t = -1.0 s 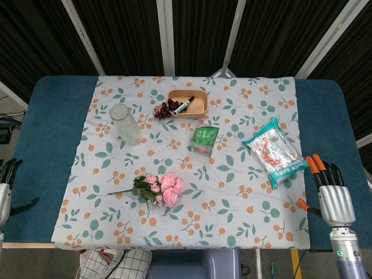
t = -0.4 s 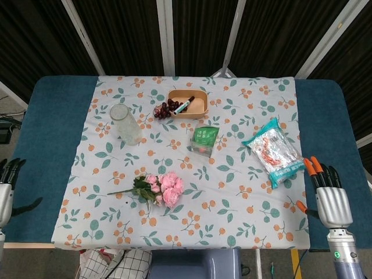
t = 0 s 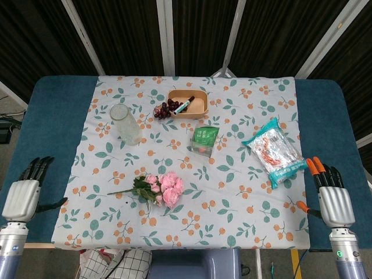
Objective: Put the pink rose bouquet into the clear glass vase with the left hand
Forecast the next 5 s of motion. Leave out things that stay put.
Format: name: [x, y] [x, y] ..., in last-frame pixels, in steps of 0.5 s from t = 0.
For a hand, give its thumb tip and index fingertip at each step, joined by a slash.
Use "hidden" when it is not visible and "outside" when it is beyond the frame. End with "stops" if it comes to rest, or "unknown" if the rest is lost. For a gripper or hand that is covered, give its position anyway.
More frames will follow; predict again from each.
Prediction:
pink rose bouquet: [157, 189] [157, 189] [157, 189] [158, 189] [160, 177] [158, 152] [138, 99] [134, 73] [138, 75] [133, 86] [125, 101]
left robot hand: [67, 199]/[53, 158] [109, 196]/[107, 156] [145, 205]/[148, 166] [163, 207]/[167, 173] [164, 188]/[167, 161] [156, 167]/[159, 133] [133, 119]/[121, 71] [127, 92]/[113, 48] [132, 92]/[119, 53] [125, 101]/[118, 64] [112, 110]/[114, 69]
right robot hand: [298, 202]/[308, 159] [298, 203]/[309, 160] [302, 202]/[311, 159] [304, 202]/[313, 159] [303, 202]/[312, 159] [298, 203]/[309, 160] [298, 203]/[307, 160] [307, 198]/[318, 156] [311, 197]/[324, 156] stops

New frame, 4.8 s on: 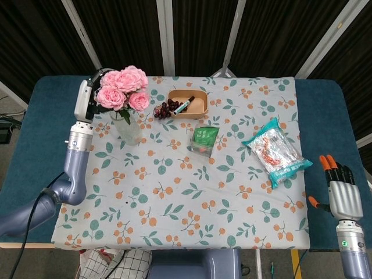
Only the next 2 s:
pink rose bouquet: [122, 93] [129, 113] [91, 126] stops
left robot hand: [113, 108]/[115, 70] [110, 113]/[113, 69] [66, 127]/[63, 81] [39, 138]/[15, 100] [37, 188]/[15, 154]
right robot hand: [309, 198]/[321, 156] [310, 198]/[322, 156] [308, 199]/[320, 156] [305, 201]/[314, 158] [303, 202]/[312, 159]

